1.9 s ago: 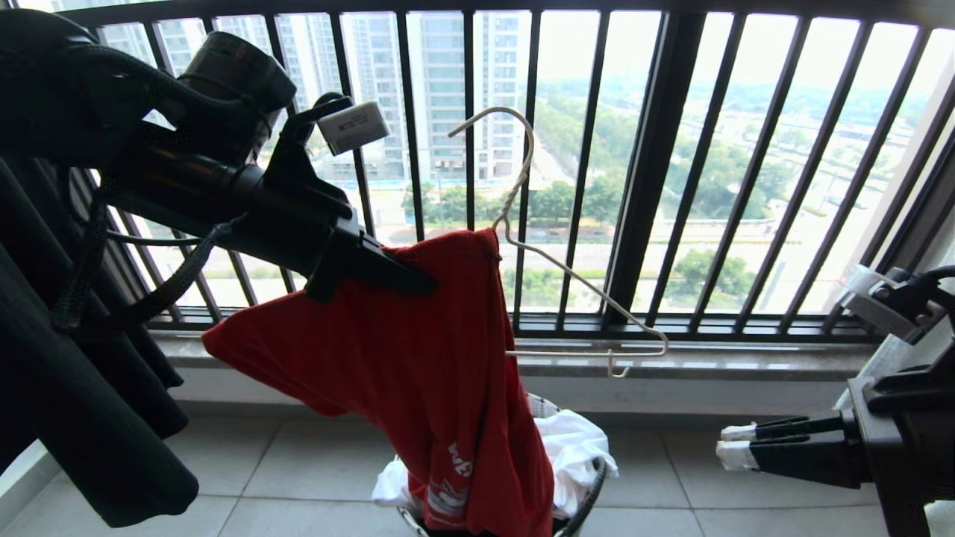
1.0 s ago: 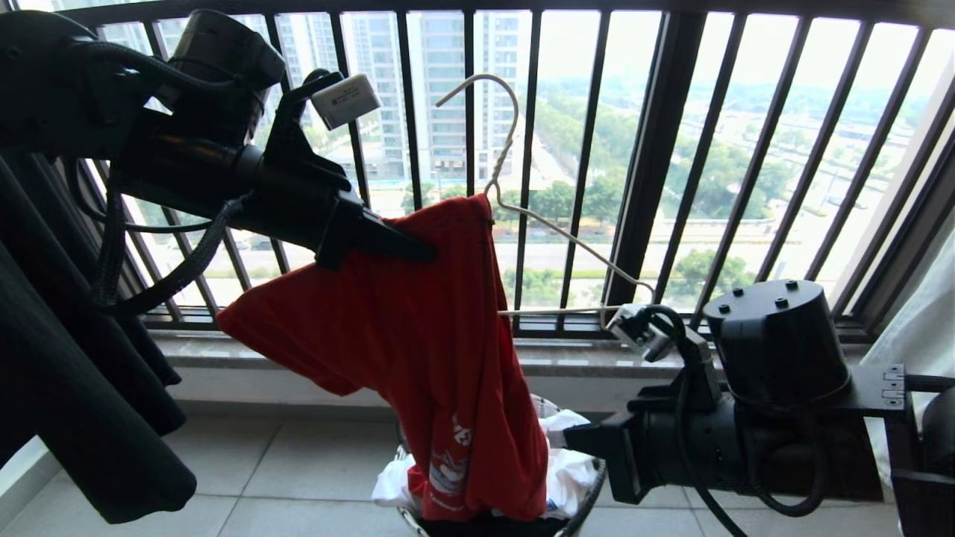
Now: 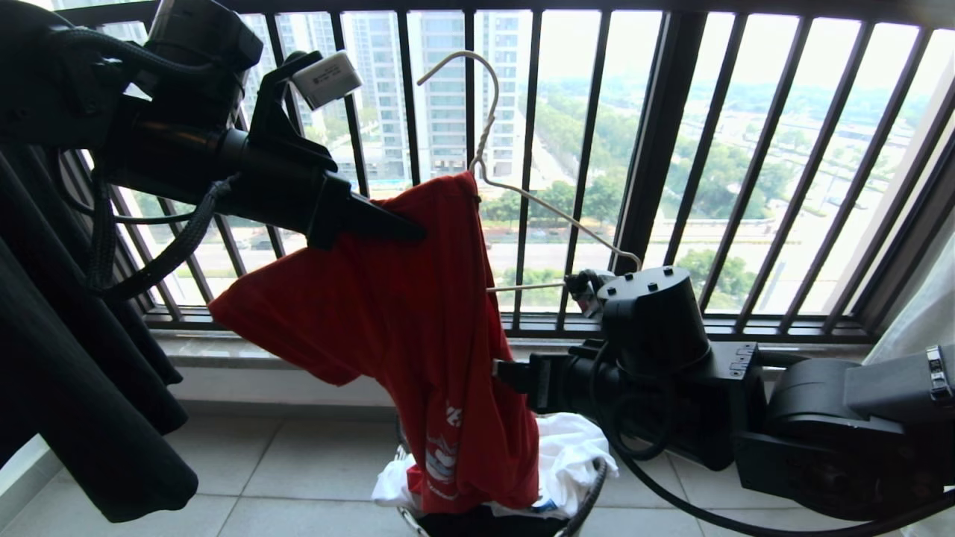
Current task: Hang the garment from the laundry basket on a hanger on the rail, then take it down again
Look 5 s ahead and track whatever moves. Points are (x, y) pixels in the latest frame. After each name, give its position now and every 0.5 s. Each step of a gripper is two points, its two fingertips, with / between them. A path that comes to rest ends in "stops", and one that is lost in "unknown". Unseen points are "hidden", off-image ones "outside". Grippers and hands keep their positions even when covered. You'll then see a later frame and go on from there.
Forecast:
red printed T-shirt: (410, 330) (410, 330) (412, 330) (414, 330) (417, 331) (423, 331) (428, 330) (430, 327) (433, 326) (442, 326) (455, 327)
robot's right gripper: (495, 365)/(558, 364) (497, 344)/(565, 346) (496, 344)/(566, 346) (519, 361)/(592, 362) (545, 356)/(619, 359) (566, 350)/(639, 356) (588, 351)/(622, 354) (613, 344)/(614, 344) (625, 330)/(626, 330) (635, 315)/(636, 315) (655, 308)/(656, 308)

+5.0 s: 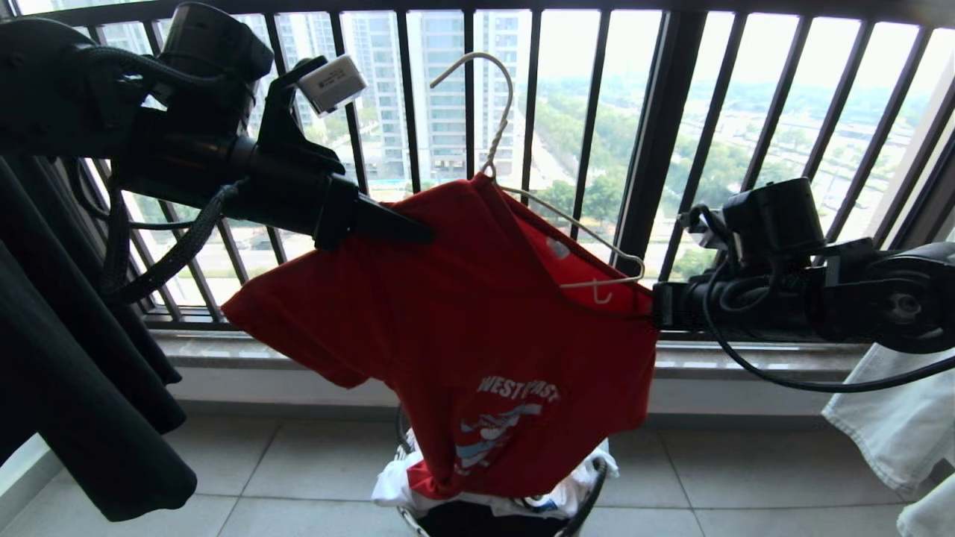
red printed T-shirt: (455, 327) (469, 325) (480, 328) (486, 336) (491, 343) (491, 347) (481, 337) stops
white wire hanger: (491, 201) (497, 208) (498, 213) (508, 228) (518, 243) (521, 249) (506, 229) (506, 227) (509, 233) (513, 243) (504, 236)
robot's left gripper: (430, 227)/(432, 229) (434, 232)/(436, 234) (439, 235)/(442, 237) (447, 247)/(449, 249) (460, 263)/(463, 265) (470, 272)/(472, 274) (454, 252)/(456, 255) (453, 252)/(455, 255) (465, 263)/(468, 265) (463, 262)/(466, 265) (450, 253)/(453, 255)
robot's right gripper: (655, 308)/(656, 308) (665, 285)/(667, 285) (670, 275)/(671, 275) (656, 255)/(657, 255) (643, 254)/(644, 253) (651, 250)/(652, 249) (683, 253)/(684, 252) (679, 242)/(680, 241) (658, 236)/(659, 235) (640, 229)/(642, 228) (656, 225)/(657, 224)

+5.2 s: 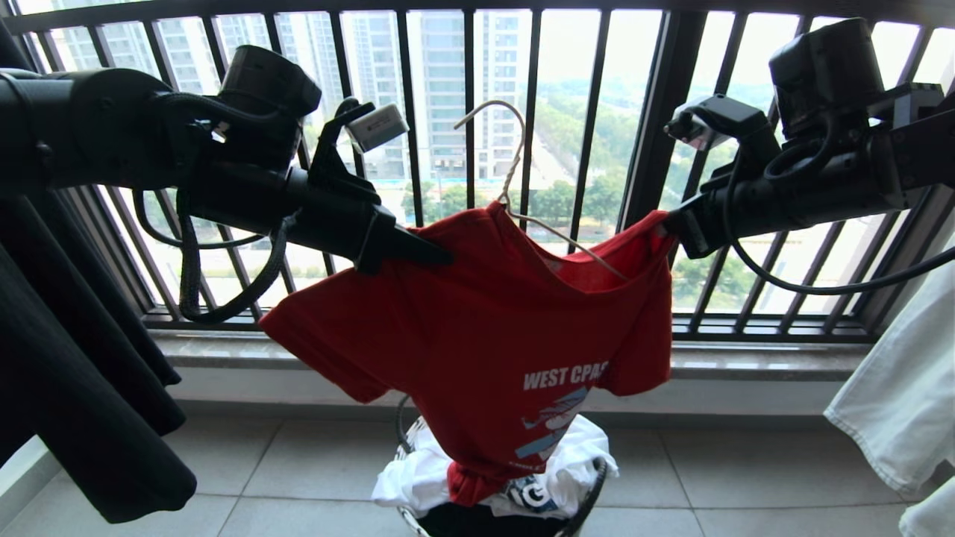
red printed T-shirt: (482, 340) (477, 340) (476, 344) (484, 346) (500, 340) (524, 324) (541, 302) (553, 281) stops
white wire hanger: (500, 233) (496, 226) (499, 233) (510, 247) (524, 250) (540, 234) (553, 214) (563, 195) (569, 188) (564, 184) (560, 176)
robot's left gripper: (449, 252)/(452, 254) (447, 243)/(450, 245) (450, 249)/(453, 251) (470, 271)/(473, 274) (485, 273)/(488, 275) (503, 257)/(506, 258) (518, 239)/(522, 241) (530, 226)/(535, 228) (534, 216)/(539, 218) (533, 214)/(537, 216) (531, 206)/(536, 208)
robot's right gripper: (660, 226)/(662, 225) (653, 237)/(654, 236) (623, 232)/(624, 232) (610, 214)/(611, 213) (603, 200)/(604, 199) (586, 172)/(587, 171) (570, 156)/(572, 155) (577, 125)/(578, 124) (567, 128)/(584, 124) (556, 130)/(614, 115) (559, 147)/(633, 126)

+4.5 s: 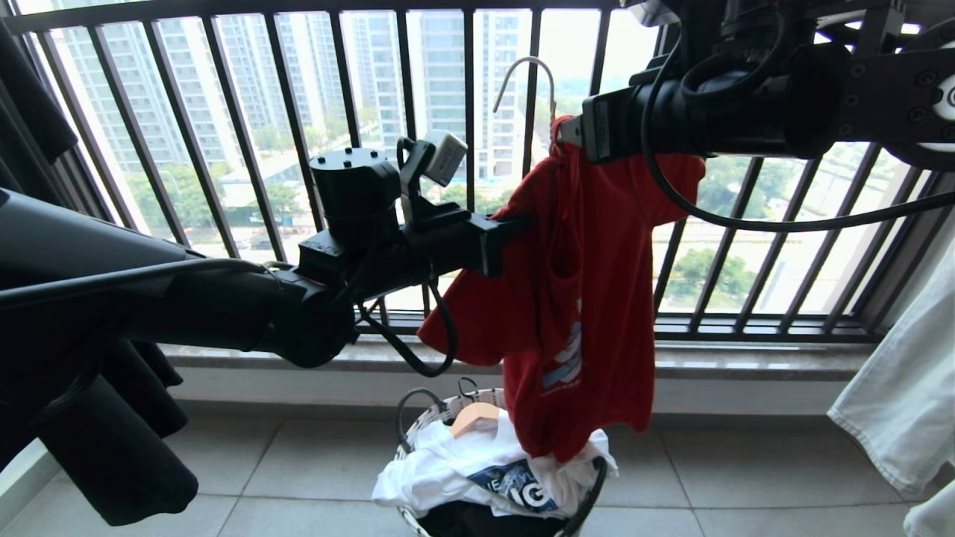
red printed T-shirt: (564, 283) (560, 280) (556, 276) (547, 273) (538, 269) (542, 286) (545, 309) (546, 335) (541, 341) (537, 338) (537, 334)
white wire hanger: (564, 185) (561, 177) (557, 168) (548, 159) (538, 149) (534, 169) (525, 195) (514, 223) (508, 232) (504, 227) (501, 213)
robot's left gripper: (533, 214)/(538, 216) (531, 207)/(536, 209) (528, 200)/(533, 202) (509, 169)/(514, 169) (510, 184)/(515, 184) (497, 201)/(499, 200) (478, 243)/(478, 243) (458, 264)/(455, 264) (456, 270)/(454, 271) (449, 268)/(447, 269) (442, 263)/(439, 264)
robot's right gripper: (556, 129)/(612, 115) (559, 147)/(632, 125) (548, 169)/(629, 141) (559, 206)/(628, 175) (664, 202)/(665, 201) (695, 188)/(697, 187) (665, 214)/(709, 172) (614, 263)/(650, 188) (598, 265)/(634, 176) (590, 278)/(619, 184) (586, 275)/(614, 187)

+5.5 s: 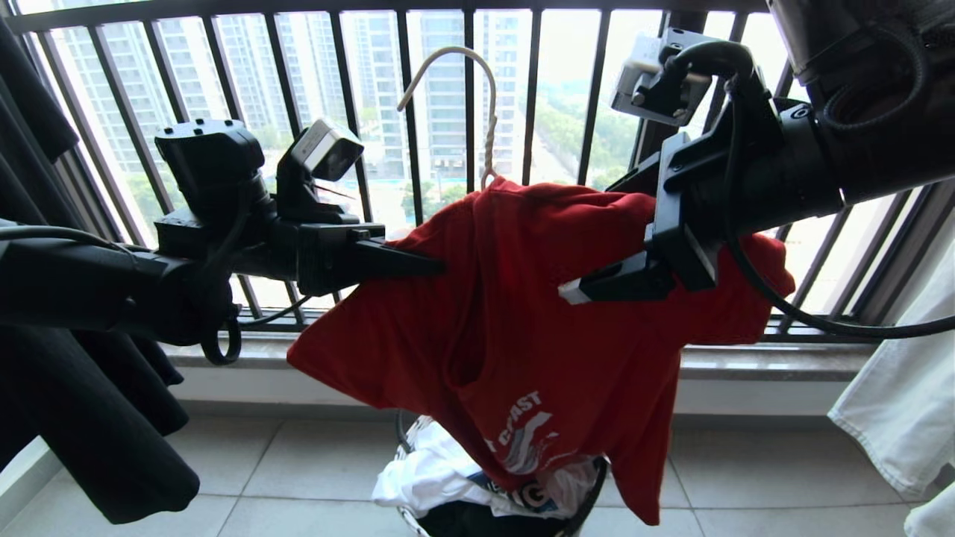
red printed T-shirt: (542, 333) (550, 338) (557, 344) (565, 344) (581, 344) (600, 330) (630, 308) (677, 302) (716, 295) (739, 294) (763, 303)
white wire hanger: (504, 207) (502, 208) (504, 215) (508, 215) (520, 214) (545, 185) (585, 145) (638, 131) (680, 116) (706, 110) (749, 117)
robot's left gripper: (442, 262)/(439, 263) (436, 257)/(432, 259) (440, 261)/(437, 264) (449, 262)/(438, 273) (431, 239)/(402, 263) (346, 186)/(300, 199) (196, 183)/(188, 180) (182, 184)/(180, 182) (248, 160)/(247, 158) (312, 175)/(312, 174) (322, 235)/(324, 235)
robot's right gripper: (562, 286)/(589, 204) (559, 265)/(575, 223) (566, 245)/(569, 239) (567, 243)/(570, 237) (577, 245)/(579, 239) (599, 235)/(601, 230) (625, 178)/(630, 174) (681, 180)/(687, 177) (717, 170)/(723, 168) (739, 162)/(746, 160) (775, 170)/(782, 169)

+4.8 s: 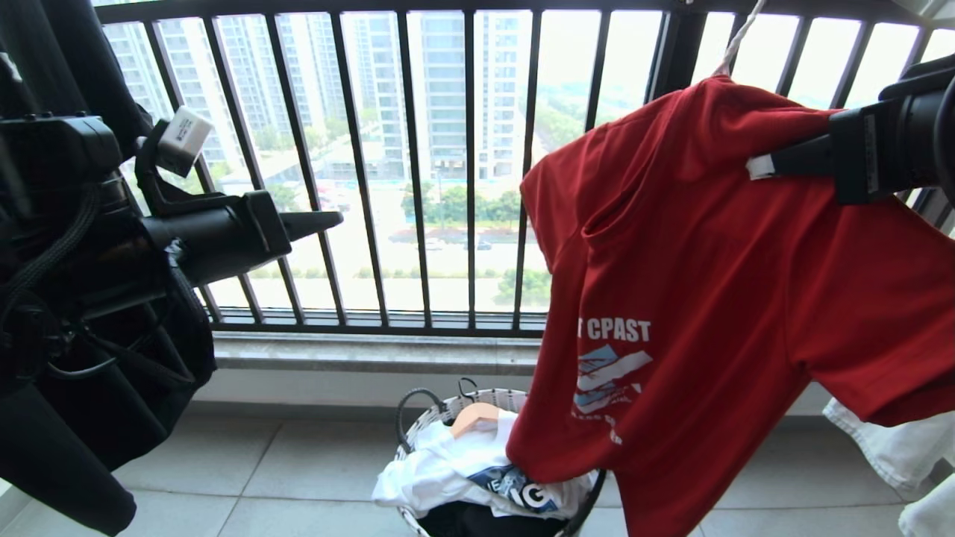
red printed T-shirt: (751, 295) (783, 315) (805, 323) (820, 339) (842, 355) (839, 365) (839, 370) (839, 374) (839, 379) (835, 383) (824, 385)
white wire hanger: (719, 110) (795, 126) (851, 131) (900, 150) hidden hidden hidden hidden hidden hidden hidden
robot's left gripper: (338, 216)/(339, 215) (307, 237)/(310, 237) stops
robot's right gripper: (755, 164)/(761, 162) (824, 182)/(831, 181) (885, 193)/(893, 193) (942, 227)/(950, 226) outside outside outside outside outside outside outside

